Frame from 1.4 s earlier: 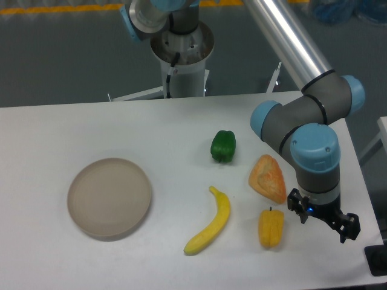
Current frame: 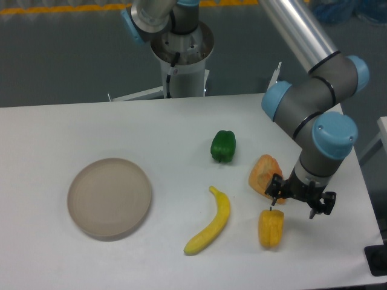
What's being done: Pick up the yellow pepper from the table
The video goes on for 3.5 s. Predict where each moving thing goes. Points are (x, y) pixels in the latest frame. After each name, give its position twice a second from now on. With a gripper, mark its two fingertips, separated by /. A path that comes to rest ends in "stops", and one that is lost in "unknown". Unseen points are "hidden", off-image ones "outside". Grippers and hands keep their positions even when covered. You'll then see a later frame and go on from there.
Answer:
yellow pepper: (271, 228) (271, 228) (271, 228) (272, 228) (278, 228) (286, 219) (291, 206) (296, 196)
robot gripper: (273, 206)/(311, 218) (266, 213)/(303, 225) (259, 214)/(296, 225) (261, 220)/(287, 227) (268, 222)/(291, 229) (275, 211)/(299, 219) (280, 197)/(305, 206) (284, 185)/(310, 196)

